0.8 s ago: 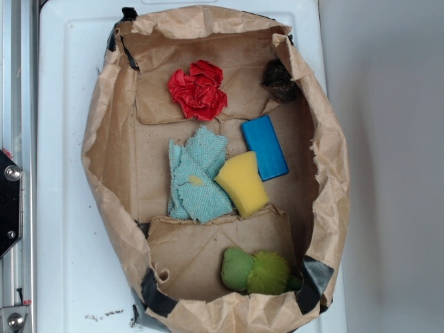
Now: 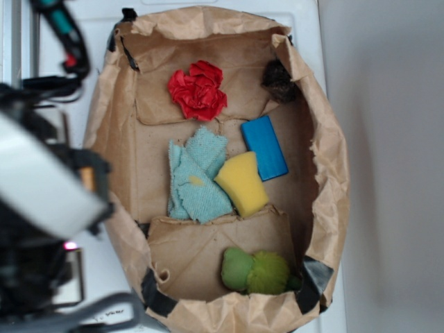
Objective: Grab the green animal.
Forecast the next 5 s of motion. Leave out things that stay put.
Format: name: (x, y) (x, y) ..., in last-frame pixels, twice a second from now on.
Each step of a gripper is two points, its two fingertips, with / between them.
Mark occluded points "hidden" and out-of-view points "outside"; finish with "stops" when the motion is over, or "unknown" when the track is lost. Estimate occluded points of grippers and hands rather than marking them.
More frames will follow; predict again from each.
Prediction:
robot's right gripper: (87, 171)/(83, 274) (224, 179)/(217, 262) (262, 187)/(249, 257) (265, 187)/(251, 256) (246, 212)/(211, 268) (255, 246)/(208, 294) (264, 269)/(221, 320) (265, 288)/outside (261, 283)/(230, 318) (261, 228)/(239, 269) (260, 155)/(249, 206)

